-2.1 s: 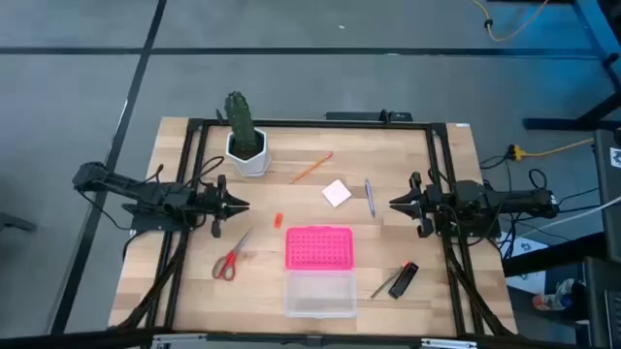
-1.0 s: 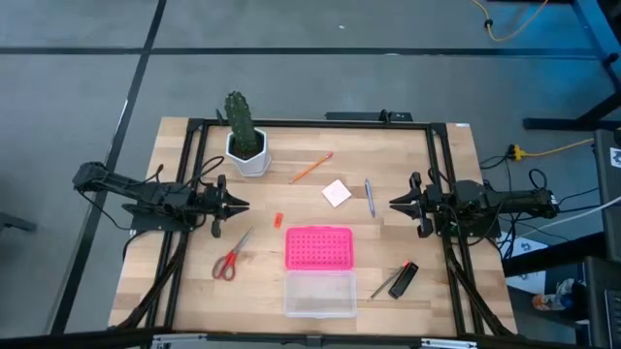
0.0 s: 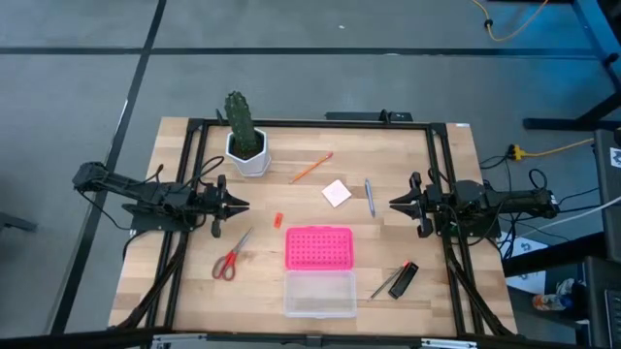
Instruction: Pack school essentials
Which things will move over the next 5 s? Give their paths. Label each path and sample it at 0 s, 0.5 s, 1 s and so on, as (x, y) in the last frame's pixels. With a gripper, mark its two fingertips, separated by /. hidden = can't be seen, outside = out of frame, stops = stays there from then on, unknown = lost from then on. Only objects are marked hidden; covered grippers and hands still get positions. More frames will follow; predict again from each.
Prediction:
robot's left gripper: (250, 205)/(249, 208) (250, 205)/(249, 208) (249, 202)/(249, 205) (246, 193)/(245, 196) (246, 191)/(245, 194) (247, 187)/(247, 192) (259, 187)/(259, 193) (270, 195)/(270, 200) (274, 195)/(275, 199) stops
robot's right gripper: (390, 206)/(389, 203) (390, 202)/(389, 199) (396, 179)/(395, 178) (403, 163)/(403, 162) (416, 157)/(414, 152) (394, 164)/(396, 155) (383, 167)/(392, 160) (377, 177)/(388, 173) (367, 190)/(377, 187) (364, 196)/(375, 193) (366, 197)/(375, 195)

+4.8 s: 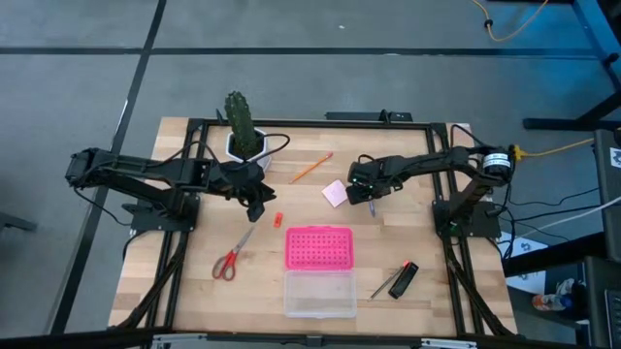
blue pen: (370, 198) (371, 198) (368, 198) (338, 226) (326, 264) (320, 302) (319, 310) stops
gray pencil with orange eraser cap: (389, 280) (389, 280) (389, 280) (389, 280) (389, 280) (389, 280) (389, 280) (389, 280) hidden hidden (391, 268)
black stapler: (404, 280) (404, 280) (404, 280) (404, 280) (404, 280) (404, 280) (404, 280) (404, 280) (404, 280) (405, 287) (408, 298)
robot's right gripper: (364, 198)/(374, 195) (369, 196)/(372, 195) (362, 197)/(364, 196) (329, 227)/(330, 226) (325, 277)/(325, 275) (324, 284)/(325, 276) (369, 277)/(371, 268) (381, 291)/(378, 281) (382, 291)/(380, 283) (380, 280)/(380, 279) (381, 258)/(381, 258)

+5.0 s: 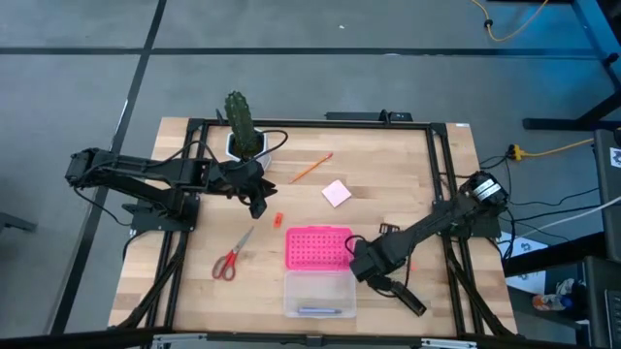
gray pencil with orange eraser cap: (391, 268) (381, 273) (381, 273) (381, 273) (381, 273) (386, 268) (397, 254) (408, 241) (417, 228) (422, 222) (422, 222)
robot's right gripper: (381, 258)/(381, 258) (364, 248)/(364, 248) (388, 243)/(393, 237) (379, 266)/(384, 256) (377, 275)/(382, 266) (376, 276)/(381, 266) (382, 266)/(384, 264) (385, 254)/(385, 254) (380, 236)/(380, 236) (428, 222)/(429, 221) (422, 235)/(434, 232)

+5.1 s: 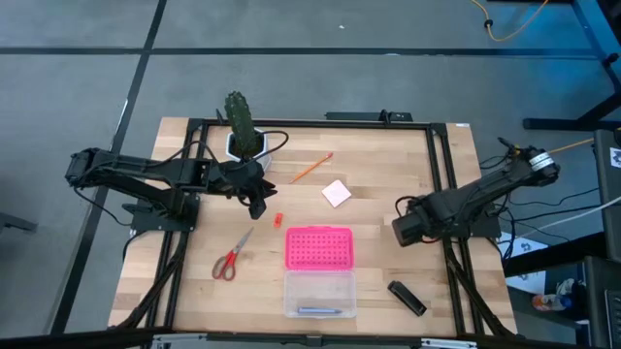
gray pencil with orange eraser cap: (422, 222) (422, 222) (422, 222) (421, 224) (419, 226) (415, 230) (409, 235) (406, 234) stops
robot's right gripper: (419, 238)/(432, 234) (411, 232)/(425, 227) (407, 217)/(421, 213) (411, 225)/(425, 220) (401, 224)/(414, 221) (401, 224)/(411, 222) (402, 225)/(405, 224) (391, 218)/(399, 217) (386, 211)/(397, 208) (405, 233)/(417, 230) (405, 249)/(417, 248)

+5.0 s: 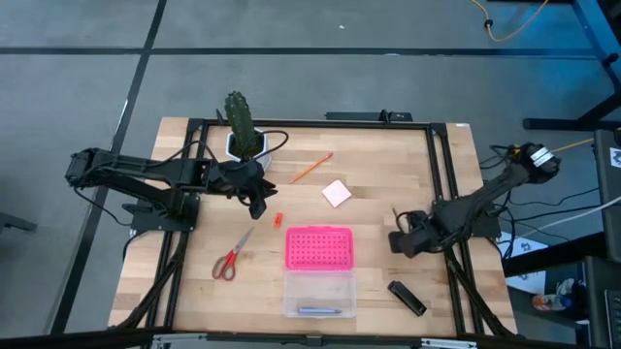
gray pencil with orange eraser cap: (404, 232) (404, 232) (403, 232) (393, 233) (351, 235) (320, 275) (319, 295) (320, 298) (320, 302) stops
robot's right gripper: (405, 249)/(417, 248) (406, 250)/(418, 249) (407, 252)/(411, 251) (399, 251)/(401, 251) (361, 257)/(362, 256) (339, 288)/(339, 287) (341, 303)/(343, 298) (349, 296)/(352, 288) (393, 282)/(399, 275) (410, 295)/(417, 289) (413, 294)/(424, 288)

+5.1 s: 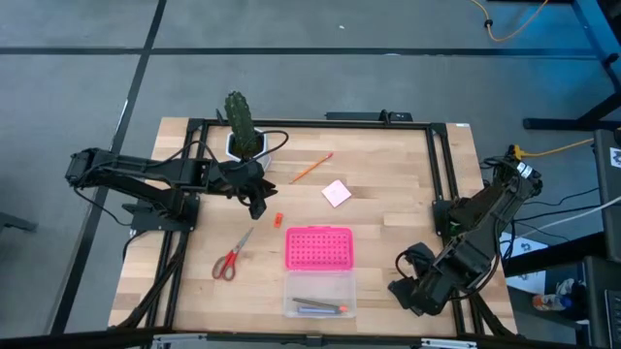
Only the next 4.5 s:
black stapler: (408, 298) (408, 298) (408, 298) (408, 298) (408, 298) (405, 297) (398, 296) (376, 286) (336, 284) (329, 293)
robot's right gripper: (412, 294)/(425, 288) (409, 295)/(424, 286) (407, 303)/(421, 292) (408, 305)/(423, 294) (408, 306)/(422, 296) (403, 307)/(416, 297) (402, 306)/(409, 301) (375, 292)/(381, 288) (338, 290)/(342, 285) (328, 299)/(331, 293)

